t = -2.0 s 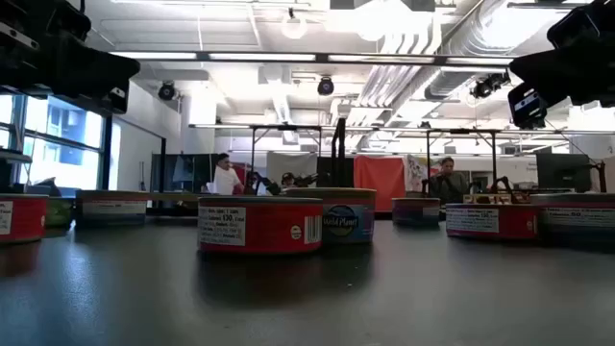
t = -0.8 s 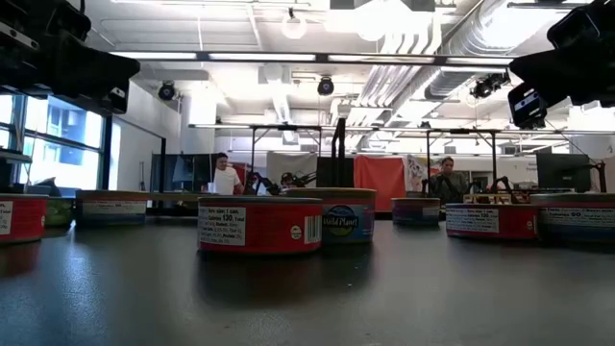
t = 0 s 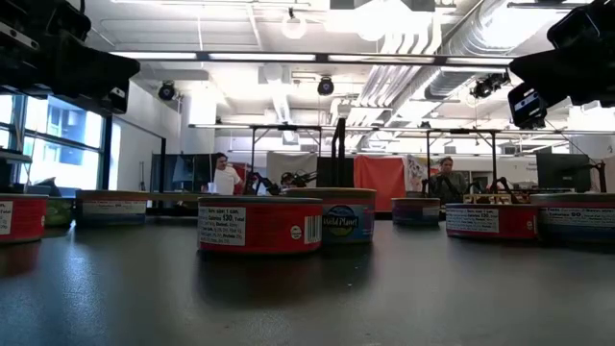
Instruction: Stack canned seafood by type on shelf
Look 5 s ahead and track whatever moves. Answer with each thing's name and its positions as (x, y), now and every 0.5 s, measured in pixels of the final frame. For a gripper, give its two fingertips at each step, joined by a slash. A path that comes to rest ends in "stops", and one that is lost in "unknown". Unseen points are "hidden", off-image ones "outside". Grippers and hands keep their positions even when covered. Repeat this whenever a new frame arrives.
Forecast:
blue can with white nutrition label: (111, 208) (111, 208) (111, 208) (111, 208) (114, 207) (129, 206) (144, 205) (154, 200) (162, 193) (171, 207) (173, 210)
left gripper: (138, 67)/(138, 63) (138, 67)/(138, 63) (150, 96)/(151, 92) (161, 125)/(164, 121) (169, 151)/(173, 147) (161, 167)/(165, 164) (154, 183)/(158, 180) (156, 179)/(161, 176) (165, 161)/(170, 157) (177, 142)/(183, 138) (156, 189)/(179, 178)

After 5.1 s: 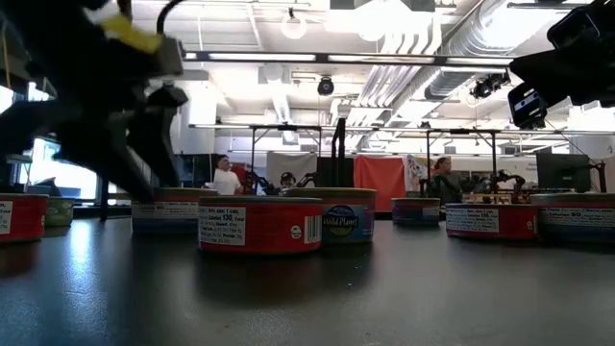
blue can with white nutrition label: (173, 210) (190, 210) (189, 200) (185, 179) (177, 169) (172, 176) (185, 175) (190, 175) (190, 175) (190, 175) (206, 170)
left gripper: (150, 202)/(177, 189) (173, 205)/(183, 192) (174, 188)/(180, 182) (172, 169)/(179, 163) (172, 168)/(180, 161) (173, 187)/(180, 181) (197, 178)/(203, 172) (203, 166)/(214, 164) (194, 161)/(212, 163) (193, 167)/(209, 168) (208, 161)/(219, 163)

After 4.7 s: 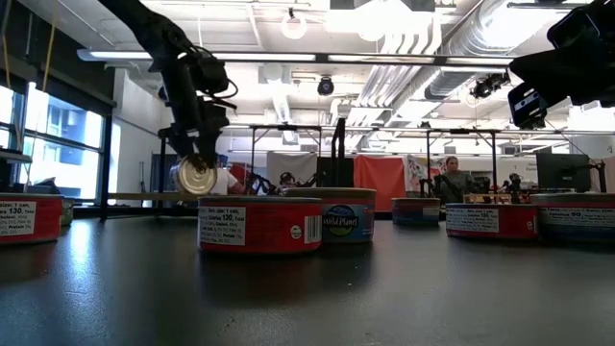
blue can with white nutrition label: (194, 175) (213, 167) (201, 167) (182, 169) (170, 170) (167, 170) (172, 168) (188, 164) (219, 166) (260, 175) (243, 177)
left gripper: (197, 168)/(209, 168) (215, 156)/(226, 159) (213, 153)/(225, 152) (206, 153)/(220, 145) (197, 146)/(210, 139) (187, 154)/(199, 149) (187, 168)/(199, 162) (204, 166)/(211, 160) (226, 167)/(237, 160) (247, 172)/(273, 165) (232, 172)/(259, 167)

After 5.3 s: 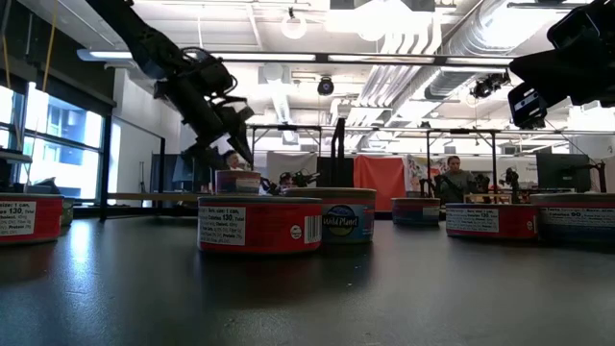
blue can with white nutrition label: (237, 183) (237, 183) (221, 183) (188, 183) stops
red tuna can: (259, 225) (259, 225) (259, 225) (259, 225) (259, 225) (259, 225) (259, 225) (259, 225) (259, 225) (259, 225) (242, 222)
left gripper: (229, 170)/(253, 164) (245, 160)/(253, 156) (215, 173)/(222, 170) (190, 170)/(196, 167) (215, 143)/(220, 140) (265, 88)/(270, 84) (279, 71)/(283, 65) (257, 107)/(261, 101) (246, 102)/(250, 96) (215, 105)/(221, 99) (200, 126)/(205, 121)
right gripper: (509, 67)/(510, 63) (509, 67)/(510, 63) (509, 67)/(510, 63) (509, 67)/(510, 63) (509, 67)/(510, 63) (509, 67)/(510, 63) (509, 67)/(510, 63) outside (416, 27)/(418, 18) (372, 120)/(366, 116) (339, 157)/(330, 153)

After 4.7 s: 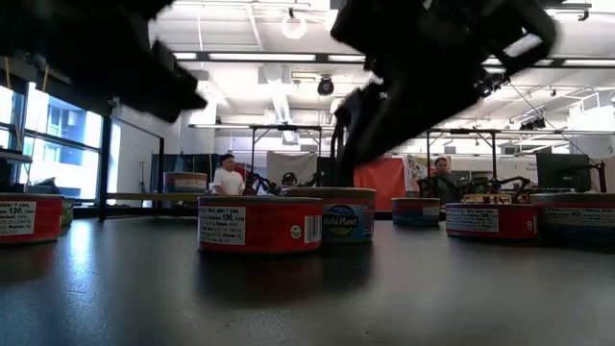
red tuna can: (259, 225) (230, 220) (200, 215) (177, 211) (181, 211) (176, 208) (169, 204) (161, 196) (172, 187) (207, 177) (241, 167)
blue Wild Planet can: (330, 215) (321, 215) (312, 215) (306, 214) stops
red tuna can: (21, 219) (21, 219) (21, 219) (21, 219) (18, 219) (3, 218) stops
left gripper: (201, 109)/(207, 103) (199, 138)/(204, 133) (197, 167)/(202, 163) (194, 195)/(200, 189) (186, 210)/(193, 197) (164, 197)/(171, 190) (160, 188)/(167, 181) (157, 172)/(164, 165) (153, 155)/(159, 148) (144, 140)/(149, 135) (135, 126)/(139, 121)
right gripper: (350, 167)/(340, 164) (332, 149)/(324, 145) (315, 132)/(308, 127) (303, 121)/(297, 115) (315, 139)/(309, 132) (315, 148)/(308, 139) (260, 136)/(255, 129) (210, 164)/(206, 146) (190, 185)/(188, 157) (219, 177)/(215, 158) (247, 169)/(243, 159)

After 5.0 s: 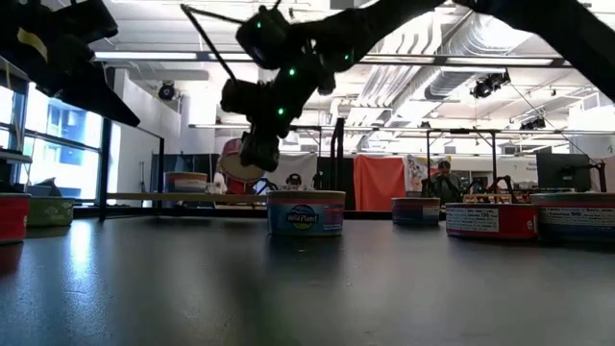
red tuna can: (241, 167) (237, 176) (233, 185) (232, 185) (241, 186) stops
left gripper: (135, 126)/(139, 121) (136, 126)/(141, 121) (137, 126)/(142, 120) (140, 123)/(145, 118) (149, 113)/(154, 109) (189, 139)/(194, 135) (230, 165)/(235, 161) (244, 170)/(249, 166) (241, 158)/(246, 154) (238, 136)/(243, 130) (235, 118)/(240, 111)
right gripper: (247, 169)/(243, 159) (239, 162)/(235, 155) (231, 156)/(227, 152) (240, 176)/(235, 172) (240, 160)/(233, 124) (292, 141)/(286, 118) (344, 123)/(340, 111) (364, 119)/(360, 112) (362, 124)/(357, 115) (358, 124)/(352, 111) (355, 124)/(348, 108)

